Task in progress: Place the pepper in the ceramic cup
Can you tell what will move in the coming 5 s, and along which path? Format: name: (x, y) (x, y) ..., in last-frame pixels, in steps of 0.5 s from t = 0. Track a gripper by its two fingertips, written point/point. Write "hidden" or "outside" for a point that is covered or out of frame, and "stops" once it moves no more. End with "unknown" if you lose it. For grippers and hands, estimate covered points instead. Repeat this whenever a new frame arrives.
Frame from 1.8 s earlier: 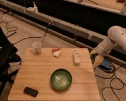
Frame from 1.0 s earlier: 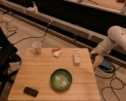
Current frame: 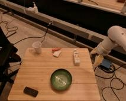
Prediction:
robot's right gripper: (95, 66)/(92, 54) (94, 64)/(92, 52) (83, 59)/(83, 49) (71, 56)/(71, 46) (70, 56)/(69, 46) (70, 53)/(70, 43) (64, 52)/(64, 42) (58, 54)/(59, 44) (58, 54)/(59, 45) (58, 51)/(60, 42) (58, 52)/(59, 43)

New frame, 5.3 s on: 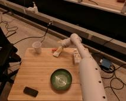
red pepper: (56, 49) (56, 49) (56, 50) (55, 45) (53, 40) (48, 38) (43, 39) (42, 39) (39, 40) (36, 42) (36, 43)
robot's right gripper: (57, 52)/(59, 43) (55, 52)/(56, 47) (56, 50)/(56, 49) (57, 46)/(57, 45) (54, 41)/(54, 40) (48, 39)/(48, 38) (44, 40)/(44, 39) (44, 40)/(44, 40) (41, 41)/(41, 40) (38, 44)/(37, 42) (38, 47)/(34, 40)

